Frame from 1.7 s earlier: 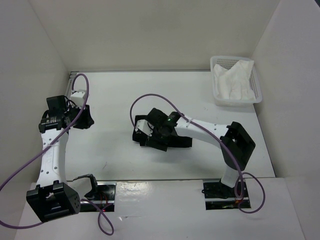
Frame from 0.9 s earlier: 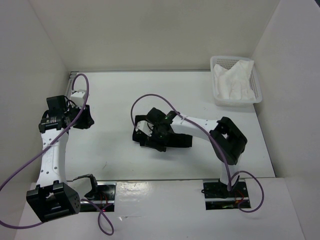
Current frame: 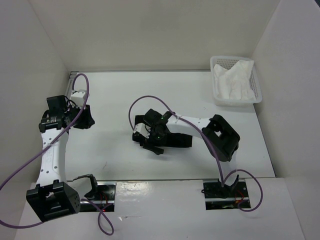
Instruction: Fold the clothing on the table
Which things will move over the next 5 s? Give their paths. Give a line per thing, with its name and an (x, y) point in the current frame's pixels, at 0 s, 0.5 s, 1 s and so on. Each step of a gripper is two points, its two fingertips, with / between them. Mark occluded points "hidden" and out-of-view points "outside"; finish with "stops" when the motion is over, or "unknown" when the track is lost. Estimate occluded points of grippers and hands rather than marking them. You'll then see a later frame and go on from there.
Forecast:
black garment: (163, 131) (163, 131) (163, 131) (163, 131) (164, 131) (154, 125) (142, 119) stops
robot's left gripper: (90, 121)/(94, 122) (110, 114)/(122, 120) (134, 115)/(143, 122) (143, 119)/(149, 125) (146, 123)/(148, 125) (133, 115)/(136, 116) (119, 112)/(128, 113) (105, 103)/(117, 104) (105, 112)/(116, 114) (104, 115)/(115, 116) (103, 115)/(114, 116)
robot's right gripper: (157, 154)/(160, 141) (168, 131)/(175, 117) (194, 120)/(207, 111) (196, 119)/(209, 110) (194, 120)/(207, 111) (193, 119)/(205, 111) (189, 118)/(201, 109) (175, 124)/(185, 117) (166, 127)/(176, 121) (162, 124)/(172, 120) (163, 125)/(171, 122)

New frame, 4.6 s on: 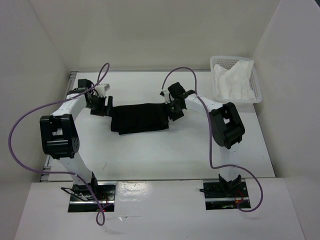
black garment: (140, 118) (140, 118) (135, 118) (137, 120) (147, 124) (151, 127) (151, 127) (152, 128) (153, 126) (152, 125) (148, 128)
robot's left gripper: (104, 115)/(115, 116) (103, 115)/(114, 116) (102, 116)/(113, 117) (105, 116)/(115, 117) (116, 113)/(123, 114) (120, 115)/(124, 116) (123, 116)/(128, 118) (129, 120)/(129, 121) (130, 123)/(130, 123) stops
robot's right gripper: (162, 124)/(172, 120) (163, 125)/(171, 122) (158, 127)/(161, 125) (162, 126)/(162, 126) (173, 128)/(173, 128) (177, 132)/(177, 132) (178, 132)/(178, 132) (178, 132)/(178, 132) (181, 125)/(181, 125) (172, 115)/(172, 115) (158, 119)/(158, 119)

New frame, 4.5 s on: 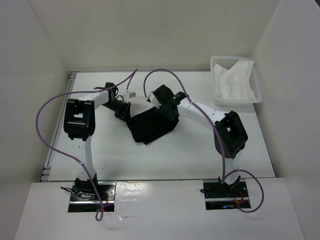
black garment: (153, 125) (148, 128) (144, 131) (141, 134) (137, 136) (137, 136) stops
robot's left gripper: (132, 124)/(132, 124) (132, 123)/(132, 123) (132, 124)/(132, 124) (132, 124)/(132, 124) (132, 124)/(132, 124) (126, 122)/(130, 122) (104, 101)/(115, 105) (136, 126)/(140, 129) (138, 132)/(141, 136) (141, 134)/(144, 137) (139, 128)/(143, 130)
robot's right gripper: (172, 115)/(172, 115) (158, 119)/(158, 119) (147, 127)/(147, 127) (139, 131)/(139, 131) (130, 142)/(132, 133) (135, 138)/(139, 123) (188, 115)/(200, 104) (192, 118)/(205, 108) (190, 119)/(202, 110) (188, 120)/(200, 110) (188, 120)/(199, 111)

